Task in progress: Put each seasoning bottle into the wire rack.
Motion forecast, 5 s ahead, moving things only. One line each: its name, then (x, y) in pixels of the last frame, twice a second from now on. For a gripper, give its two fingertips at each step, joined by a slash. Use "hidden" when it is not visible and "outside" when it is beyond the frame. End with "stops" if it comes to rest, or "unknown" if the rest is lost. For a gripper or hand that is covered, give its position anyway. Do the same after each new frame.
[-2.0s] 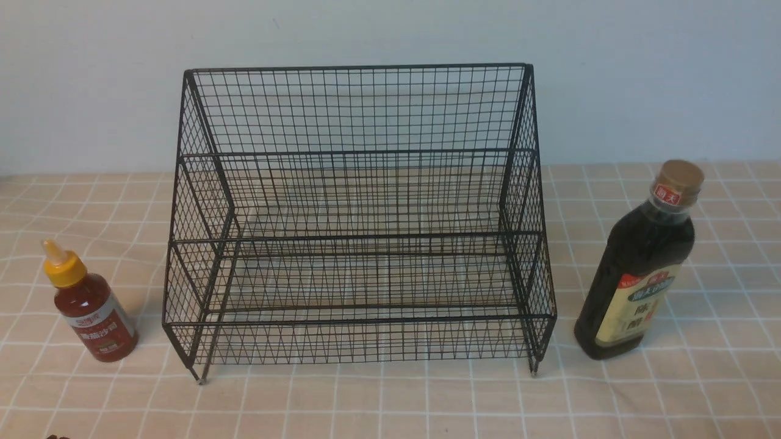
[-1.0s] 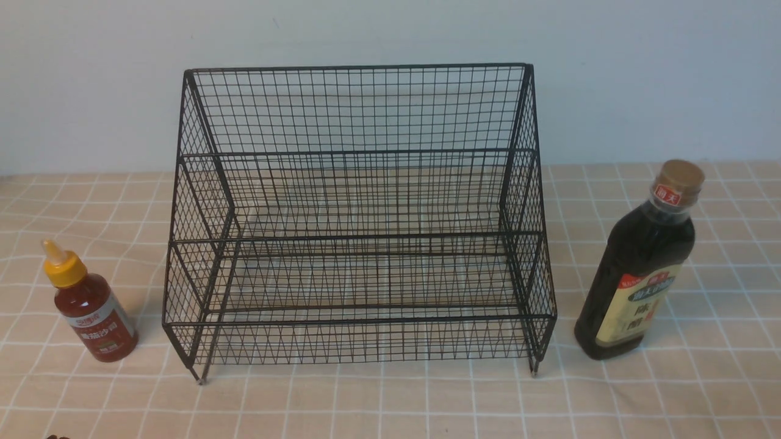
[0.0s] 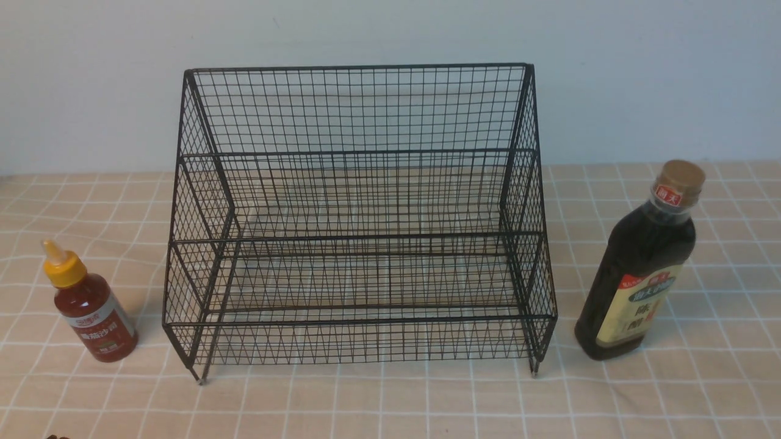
dark vinegar bottle with brown cap: (638, 266) (638, 266) (639, 266) (641, 264) (705, 150) (674, 99) (555, 101) (504, 118) (512, 142) (511, 164) (503, 188)
robot's right gripper: outside outside (695, 168)/(751, 151) (643, 193)/(678, 183) (729, 50)/(775, 35) outside outside (482, 6)/(516, 4) (514, 41)/(549, 40) (505, 68)/(539, 65) (484, 94)/(519, 86)

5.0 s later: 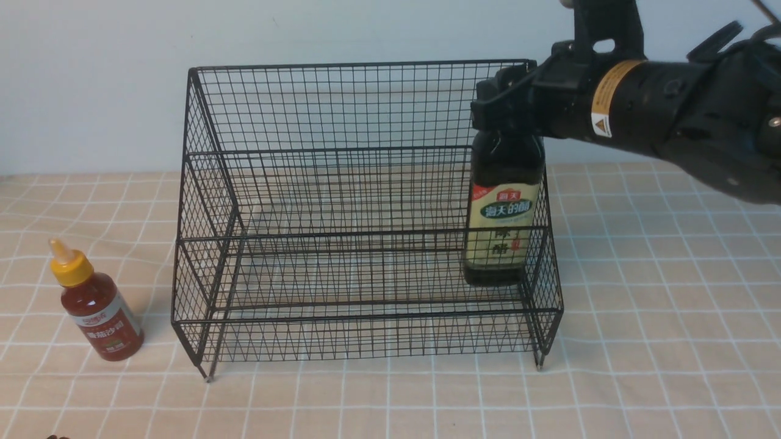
robot's right gripper: (484, 94)/(519, 86) (488, 98)/(532, 89) (466, 93)/(516, 80) (515, 2)/outside outside outside outside outside outside stops

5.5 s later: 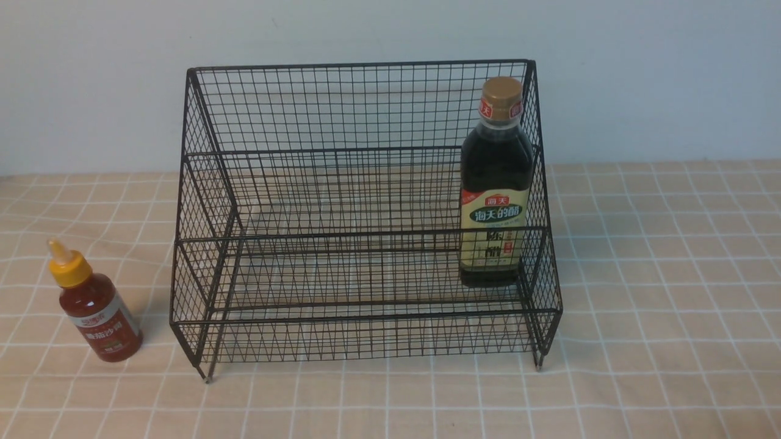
red sauce bottle with yellow cap: (96, 307) (96, 307) (96, 307) (89, 307) (84, 304) (91, 239) (164, 234) (245, 247) (255, 265) (266, 282) (273, 293)
robot's left gripper: outside outside outside/(44, 235) (22, 249)/(81, 238) (43, 249)/(76, 244) (16, 133)/(57, 136) (132, 146)/(166, 155) (226, 172)/(256, 180) (250, 222)/(280, 230) (254, 204)/(297, 217) (247, 303)/(250, 305)

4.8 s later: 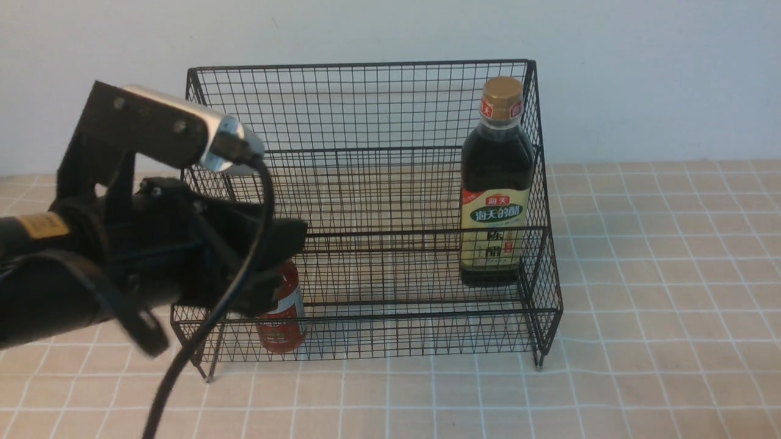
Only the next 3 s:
robot's left gripper: (273, 217)/(301, 229) (115, 336)/(115, 336) (3, 351)/(3, 351) (6, 389)/(6, 389) outside stops

